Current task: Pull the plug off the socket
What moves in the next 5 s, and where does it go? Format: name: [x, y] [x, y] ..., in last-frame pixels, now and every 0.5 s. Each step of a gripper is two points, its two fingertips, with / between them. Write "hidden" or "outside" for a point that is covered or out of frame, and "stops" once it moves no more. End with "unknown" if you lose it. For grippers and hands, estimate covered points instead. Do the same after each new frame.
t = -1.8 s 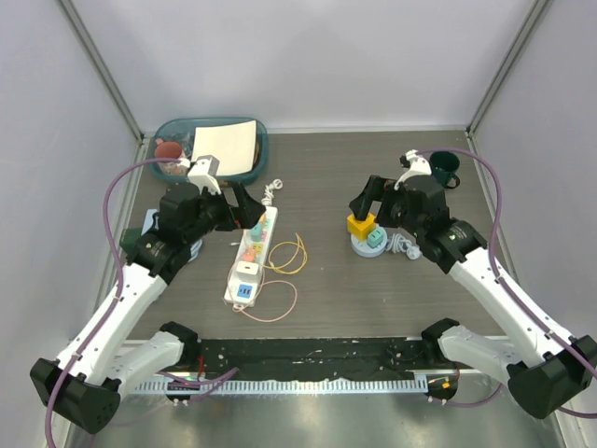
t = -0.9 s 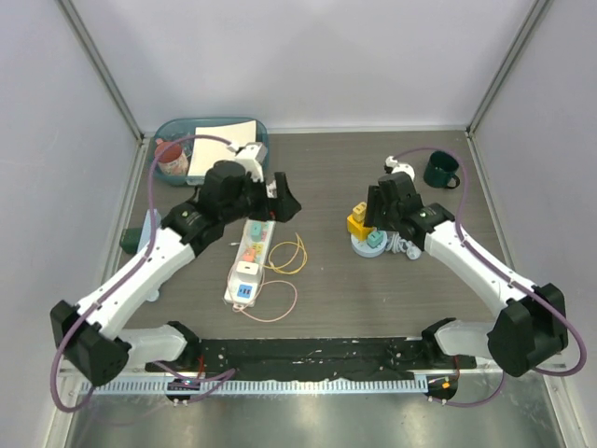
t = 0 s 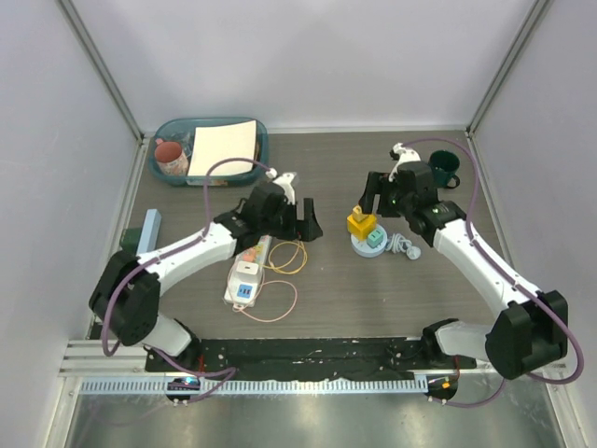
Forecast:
small yellow plug: [359, 213] [360, 212] [362, 211] [362, 211] [359, 209] [359, 207] [361, 206] stops
robot's left gripper: [297, 229]/[322, 232] [333, 224]/[357, 235] [351, 221]/[370, 235] [352, 219]/[371, 233] [345, 216]/[363, 230] [344, 221]/[361, 235] [349, 218]/[366, 231] [345, 225]/[361, 236] [351, 221]/[377, 225] [354, 231]/[384, 232] [334, 246]/[348, 250]
robot's right gripper: [360, 202]/[386, 203] [361, 197]/[386, 198] [358, 202]/[380, 202] [356, 205]/[378, 205] [355, 206]/[378, 205] [354, 206]/[377, 205] [353, 209]/[376, 208] [358, 201]/[382, 201] [369, 177]/[396, 179] [392, 167]/[420, 172] [387, 183]/[413, 187]

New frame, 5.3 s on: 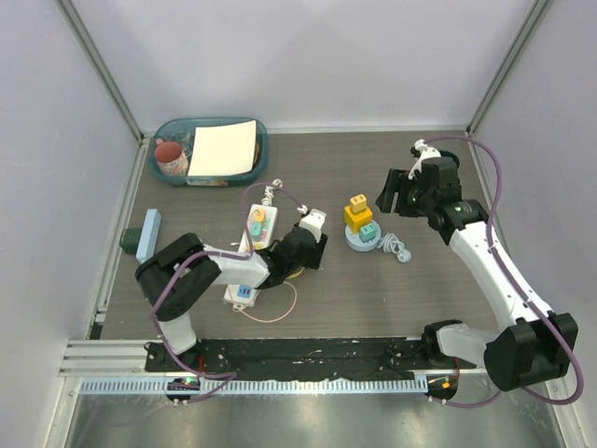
round light blue socket: [363, 236] [355, 235] [347, 234] stops
small teal plug: [368, 231] [357, 230] [344, 228] [335, 227] [337, 228] hidden [336, 226] [336, 226] [336, 226] hidden hidden
thin yellow cable: [286, 259] [286, 257] [285, 256] [286, 254] [293, 248] [298, 237] stops
robot's left gripper: [311, 246]/[324, 252] [310, 235]/[332, 243] [272, 221]/[298, 222] [285, 243]/[309, 249] [326, 222]/[345, 236] [335, 219]/[350, 233] [332, 217]/[350, 236] [331, 219]/[349, 237] [334, 226]/[346, 239] stops
robot's right gripper: [378, 201]/[401, 203] [410, 208]/[423, 212] [394, 251]/[405, 253] [360, 249]/[373, 252] [362, 192]/[379, 194] [355, 197]/[372, 197] [353, 198]/[371, 197] [353, 197]/[371, 197] [352, 202]/[369, 201] [351, 202]/[367, 201] [354, 201]/[361, 201]

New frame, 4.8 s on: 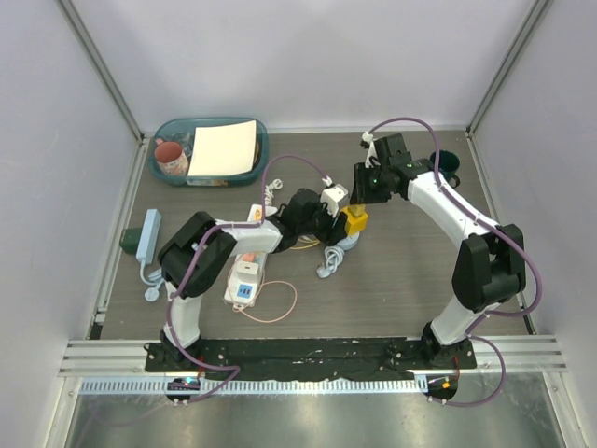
small yellow plug: [357, 207] [359, 206] [361, 205] [367, 205] hidden hidden [368, 200] [368, 200] [369, 200] hidden hidden
yellow cube adapter: [354, 219] [356, 218] [358, 218] [365, 218] [367, 217] stops
round light blue socket: [342, 234] [345, 233] [348, 232] [354, 232] [356, 231] [356, 230] [355, 228] [356, 227] stops
thin yellow cable: [298, 238] [300, 236] [302, 235] [305, 233] [306, 232] [306, 231] stops
robot's left gripper: [336, 224]/[347, 235] [338, 223]/[348, 233] [342, 222]/[351, 231] [346, 222]/[355, 231] [348, 222]/[357, 230] [348, 219]/[357, 226] stops
robot's right gripper: [353, 202]/[362, 202] [355, 201]/[362, 200] [360, 200]/[368, 199] [361, 201]/[369, 200] [365, 199]/[373, 197] [364, 189]/[364, 189] [361, 194]/[380, 193] [360, 197]/[374, 195] [364, 196]/[372, 195] stops

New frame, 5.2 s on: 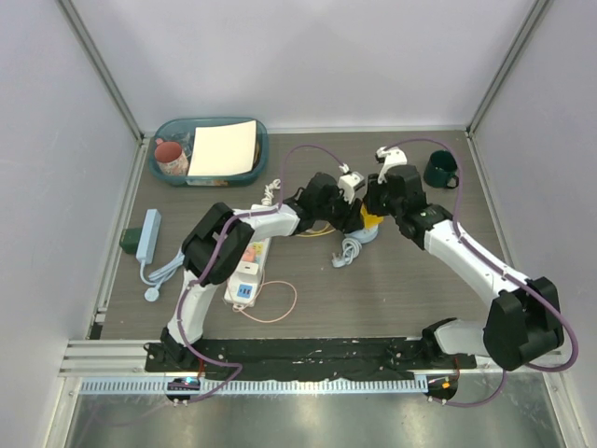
small yellow plug: hidden [384, 197] [397, 214] [398, 229] stops
yellow cube adapter: [370, 215] [363, 209] [357, 209] [353, 209] [354, 210] [355, 213] stops
round light blue socket: [361, 228] [355, 225] [349, 227] [347, 227] stops
thin yellow cable: [308, 227] [305, 228] [301, 231] [298, 234] [298, 234] [296, 235] [295, 236] [296, 234] stops
robot's left gripper: [353, 219]/[361, 226] [351, 215]/[360, 222] [338, 218]/[350, 226] [329, 221]/[344, 230] [330, 222]/[342, 230] [329, 223]/[340, 230] [331, 230]/[331, 230] [324, 215]/[341, 228] [329, 217]/[343, 230] [334, 216]/[346, 227] [340, 220]/[346, 226]
robot's right gripper: [367, 198]/[376, 197] [389, 180]/[398, 181] [395, 212]/[403, 215] [380, 203]/[401, 210] [354, 193]/[372, 201] [349, 206]/[366, 210] [353, 208]/[369, 210] stops

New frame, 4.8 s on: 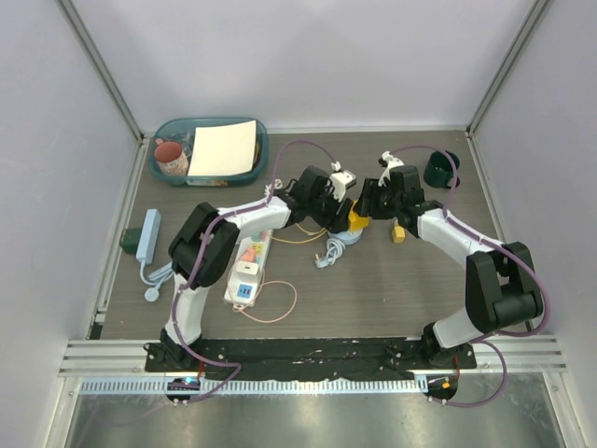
yellow cube adapter: [356, 217] [353, 215] [350, 214] [348, 213] stops
round light blue socket: [346, 230] [343, 229] [341, 229] [339, 229] [336, 229] [335, 229] [335, 229] [335, 229] [332, 226] [334, 227] [338, 227]
robot's left gripper: [336, 218]/[347, 227] [335, 219]/[343, 227] [332, 219]/[341, 225] [330, 218]/[338, 225] [327, 219]/[336, 226] [326, 219]/[335, 226] [326, 219]/[335, 226] [327, 220]/[335, 226] [324, 217]/[333, 224] [325, 218]/[333, 225] [330, 217]/[338, 224]
robot's right gripper: [354, 209]/[367, 210] [351, 209]/[364, 209] [349, 207]/[362, 207] [349, 206]/[362, 205] [349, 206]/[362, 206] [351, 206]/[366, 205] [345, 215]/[366, 214] [336, 211]/[358, 206] [332, 210]/[352, 205] [335, 219]/[354, 215] [340, 217]/[358, 216]

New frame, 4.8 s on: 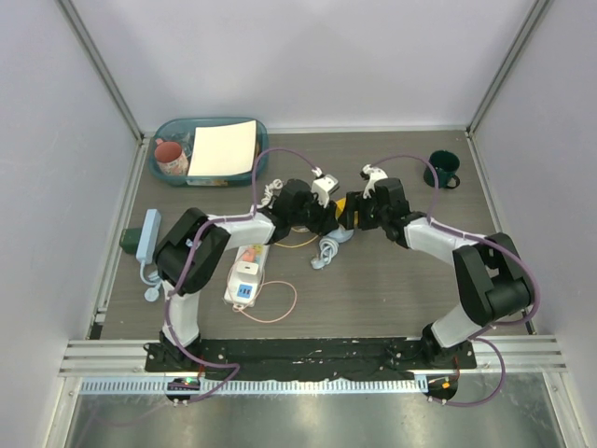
yellow cube adapter: [344, 212] [346, 210] [349, 208] [349, 209] [350, 209] [351, 210] [353, 211] [356, 213] [355, 213] [359, 191] [375, 206]
robot's right gripper: [339, 219]/[358, 216] [340, 213]/[359, 209] [351, 189]/[364, 189] [342, 199]/[364, 195] [340, 210]/[357, 205] [345, 209]/[363, 207] [341, 212]/[360, 209] [348, 210]/[367, 209] [344, 212]/[364, 209] [352, 189]/[371, 190] [369, 202]/[389, 205]

